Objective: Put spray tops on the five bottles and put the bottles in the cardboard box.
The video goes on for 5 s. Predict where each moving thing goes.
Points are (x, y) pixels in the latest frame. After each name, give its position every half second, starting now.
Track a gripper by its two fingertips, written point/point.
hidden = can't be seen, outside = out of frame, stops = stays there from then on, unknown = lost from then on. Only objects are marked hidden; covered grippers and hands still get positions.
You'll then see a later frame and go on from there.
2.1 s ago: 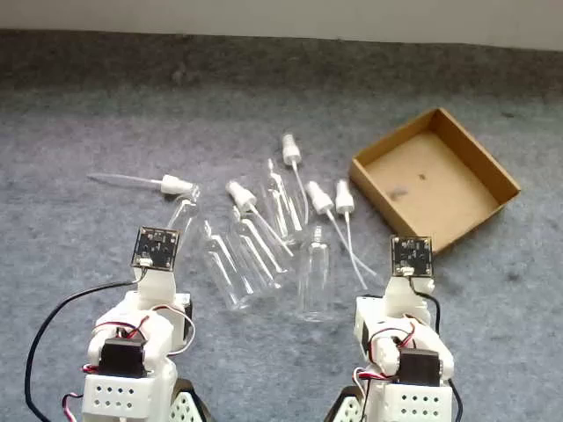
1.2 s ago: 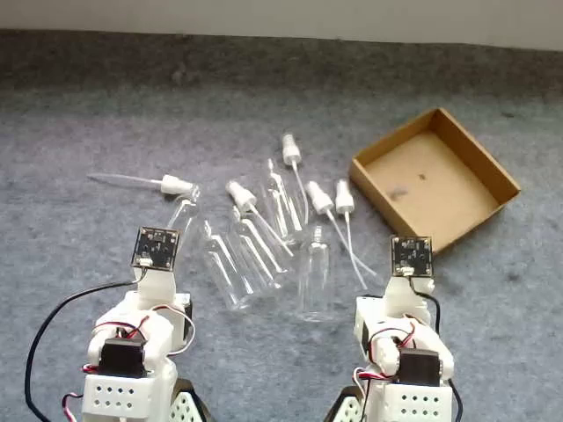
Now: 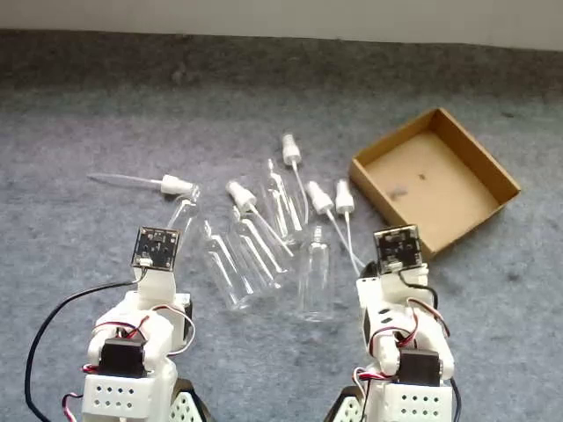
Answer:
clear plastic bottle: (316, 275) (316, 275) (316, 275) (316, 275) (316, 275) (320, 283) (326, 279) (344, 266) (346, 266) (335, 277) (323, 284)
right gripper: (368, 264)/(379, 262) (387, 273)/(398, 269) (408, 267)/(422, 264) (378, 236)/(402, 233) (309, 256)/(347, 251) (300, 283)/(347, 274) (307, 279)/(343, 271) (324, 271)/(360, 257) (333, 278)/(364, 254) (325, 291)/(353, 264) (316, 298)/(341, 270)

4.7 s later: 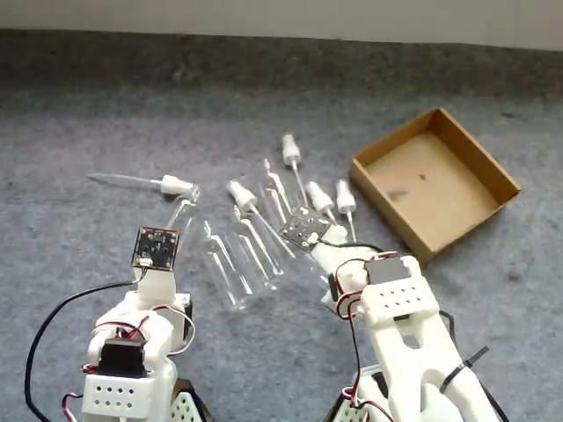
clear plastic bottle: (330, 281) (319, 285) (307, 289) (303, 288) (308, 281) (324, 264) (336, 250) (330, 251) (328, 253) (328, 241) (327, 233)
left gripper: (164, 299)/(175, 300) (164, 299)/(175, 300) (164, 299)/(175, 300) (164, 299)/(175, 300) (164, 299)/(175, 300) (164, 299)/(175, 300) (164, 299)/(175, 300) (162, 298)/(174, 299) (153, 289)/(165, 290) (140, 269)/(151, 269) (135, 240)/(146, 241)
right gripper: (322, 295)/(348, 268) (312, 300)/(336, 271) (303, 305)/(324, 275) (298, 302)/(320, 272) (299, 294)/(324, 266) (308, 271)/(342, 250) (314, 252)/(356, 237) (308, 247)/(350, 236) (306, 251)/(348, 241) (303, 235)/(348, 227) (301, 226)/(347, 217)

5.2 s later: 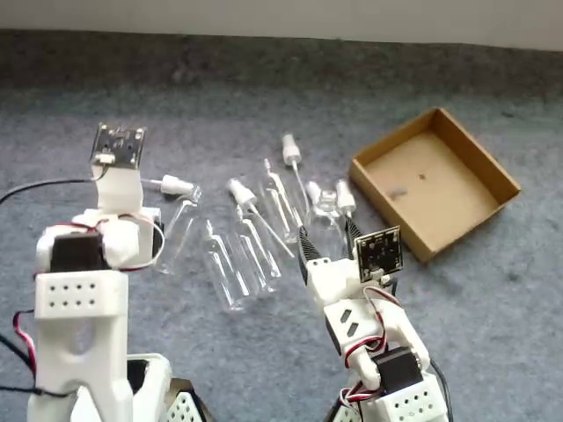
white spray top with tube: (154, 183) (154, 183) (154, 183) (154, 183) (154, 183) (156, 182) (156, 185) hidden hidden (114, 163) (194, 145)
clear plastic bottle: (177, 231) (177, 231) (177, 231) (176, 234) (176, 235) (176, 235) (175, 243) stops
left gripper: (135, 226)/(146, 228) (138, 192)/(149, 196) (142, 181)/(152, 191) (161, 175)/(168, 197) (167, 173)/(172, 198) (167, 173)/(173, 196) (169, 177)/(177, 201) (172, 181)/(177, 197) (149, 156)/(157, 166) (133, 118)/(147, 126) (196, 92)/(215, 98)
right gripper: (301, 226)/(347, 217) (301, 226)/(347, 217) (301, 226)/(347, 217) (301, 226)/(347, 217) (301, 226)/(347, 217) (301, 226)/(347, 217) (301, 226)/(347, 217) (301, 226)/(347, 217) (301, 226)/(347, 217) (301, 226)/(347, 217) (295, 214)/(343, 205)

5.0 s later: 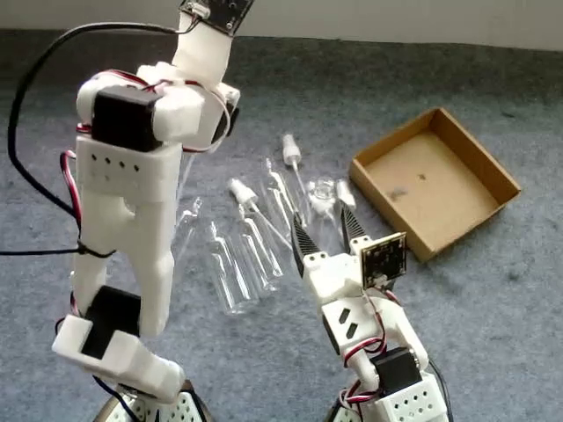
clear plastic bottle: (325, 226) (317, 229) (308, 233) (304, 234) stops
white spray top with tube: (194, 145) (226, 123) (258, 101) (282, 103) (293, 125) (292, 151) (291, 177) (290, 189) (291, 198) (298, 197) (295, 195)
left gripper: (196, 92)/(215, 98) (217, 67)/(240, 68) (237, 42)/(265, 37) (262, 54)/(292, 47) (277, 89)/(307, 84) (275, 121)/(306, 120) (273, 153)/(305, 155) (273, 168)/(303, 171) (273, 179)/(303, 183) (278, 195)/(313, 206) (272, 194)/(329, 216)
right gripper: (295, 214)/(343, 205) (287, 219)/(335, 206) (280, 224)/(326, 207) (277, 226)/(323, 207) (277, 226)/(323, 208) (276, 228)/(322, 210) (276, 229)/(321, 211) (275, 231)/(321, 213) stops

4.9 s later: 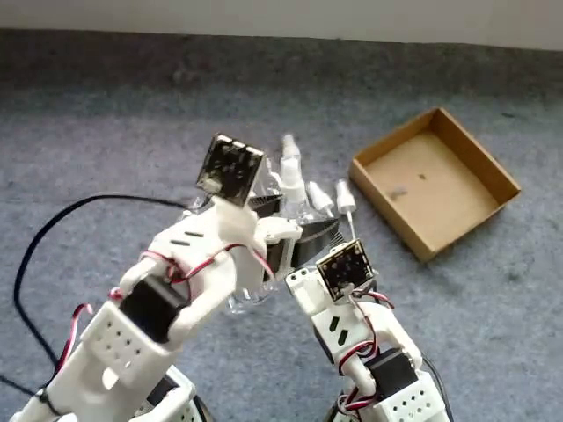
clear plastic bottle: (303, 235) (303, 235) (341, 207) (344, 196) (338, 193) (331, 190) (327, 187) (312, 192) (301, 199) (335, 196) (376, 188)
white spray top with tube: (295, 195) (295, 195) (342, 158) (352, 146) (347, 144) (343, 142) (342, 139) (325, 143) (317, 152) (360, 161) (404, 161)
left gripper: (283, 196)/(339, 219) (229, 186)/(291, 204) (210, 227)/(267, 241) (258, 257)/(300, 276) (274, 250)/(305, 266) (290, 243)/(309, 256) (293, 228)/(306, 238) (301, 244)/(314, 258) (287, 236)/(301, 245) (277, 224)/(290, 229) (273, 217)/(285, 222)
right gripper: (274, 233)/(320, 216) (274, 232)/(320, 215) (311, 193)/(366, 177) (316, 177)/(373, 159) (309, 173)/(366, 158) (303, 170)/(358, 157) (300, 167)/(355, 156) (286, 174)/(342, 165) (275, 181)/(330, 168) (318, 172)/(373, 166) (365, 161)/(419, 161)

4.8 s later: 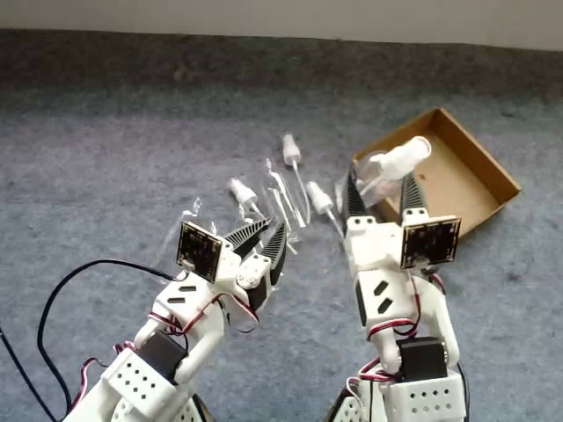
clear plastic bottle: (362, 193) (396, 179) (430, 152) (437, 133) (440, 133) stops
white spray top with tube: (392, 167) (421, 153) (449, 126) (450, 104) (455, 103) (460, 103) stops
left gripper: (273, 217)/(285, 222) (273, 217)/(285, 222) (273, 217)/(285, 222) (273, 217)/(285, 222) (273, 217)/(285, 222) (273, 217)/(285, 222) (273, 217)/(285, 222) (273, 217)/(285, 222) (246, 208)/(258, 212) (200, 193)/(213, 196) (167, 197)/(179, 199)
right gripper: (351, 165)/(407, 164) (386, 154)/(438, 155) (414, 135)/(460, 137) (415, 118)/(459, 120) (423, 114)/(462, 121) (427, 113)/(466, 122) (428, 115)/(477, 124) (433, 115)/(486, 129) (429, 119)/(484, 132) (419, 127)/(478, 134) (386, 150)/(444, 146)

